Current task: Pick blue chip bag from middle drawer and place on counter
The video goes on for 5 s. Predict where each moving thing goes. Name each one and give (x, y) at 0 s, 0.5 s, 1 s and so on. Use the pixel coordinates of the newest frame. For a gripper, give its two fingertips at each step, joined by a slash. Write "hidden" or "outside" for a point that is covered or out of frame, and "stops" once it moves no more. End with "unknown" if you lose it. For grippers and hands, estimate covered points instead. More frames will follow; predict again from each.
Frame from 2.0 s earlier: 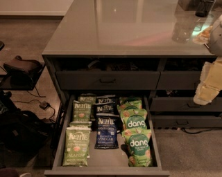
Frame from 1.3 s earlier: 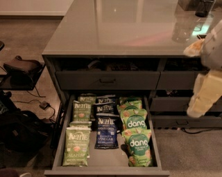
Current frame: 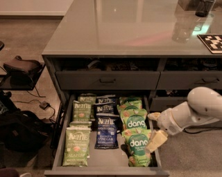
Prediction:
robot gripper: (147, 150)/(148, 116) (137, 146)/(143, 114) (129, 141)/(135, 109) (123, 139)/(129, 107) (118, 138)/(123, 111) (114, 138)/(120, 113) (111, 139)/(118, 115) (108, 137)/(116, 115) (105, 132)/(113, 112) (103, 132)/(111, 111) (101, 134)/(109, 112)

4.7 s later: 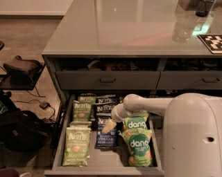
blue Kettle chip bag: (107, 131) (107, 131) (107, 132) (107, 133) (107, 134) (106, 139) (106, 143) (106, 143) (108, 138) (109, 130) (111, 122)
robot gripper: (103, 133)/(111, 112) (100, 135)/(108, 113) (99, 136)/(107, 113) (99, 138)/(107, 114) (99, 139)/(107, 115) (100, 134)/(104, 120) (102, 129)/(102, 126) (102, 129)/(102, 126) (105, 124)/(105, 121) (108, 116)/(108, 113) (110, 109)/(110, 106)

